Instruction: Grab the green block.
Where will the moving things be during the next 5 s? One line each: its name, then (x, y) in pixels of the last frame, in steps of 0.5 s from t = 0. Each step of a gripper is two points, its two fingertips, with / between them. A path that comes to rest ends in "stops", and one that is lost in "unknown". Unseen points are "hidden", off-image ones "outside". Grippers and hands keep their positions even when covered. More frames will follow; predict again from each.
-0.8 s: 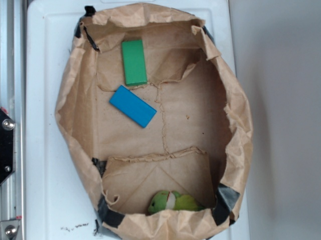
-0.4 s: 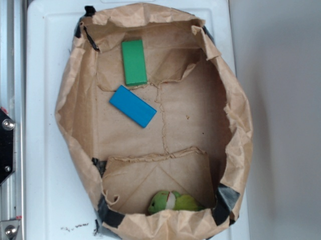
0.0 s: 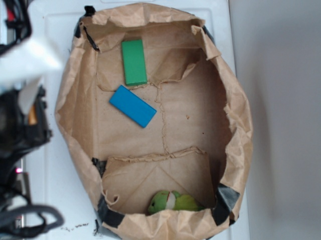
black robot gripper: outside (114, 163)/(115, 100) (139, 151)/(115, 98) (145, 142)/(107, 94) (144, 140)/(106, 92) (169, 127)/(128, 84) (195, 106)/(150, 69) (183, 92)/(135, 58) (168, 86)/(117, 59) (165, 84)/(112, 66) (163, 82)/(109, 70)

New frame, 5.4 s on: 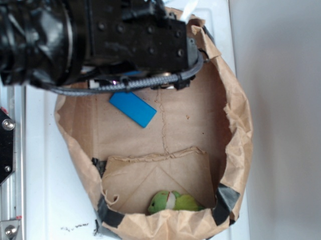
green block: hidden hidden hidden hidden (134, 63) (151, 61) (169, 60) (172, 59) (173, 58) hidden hidden
black robot gripper: (161, 80)/(106, 73) (161, 81)/(106, 73) (161, 82)/(106, 72) (159, 79)/(108, 72) (156, 75)/(111, 72) (172, 69)/(131, 67) (187, 64)/(154, 64) (185, 63)/(160, 64) (170, 73)/(147, 71) (141, 100)/(121, 87) (141, 116)/(126, 97)

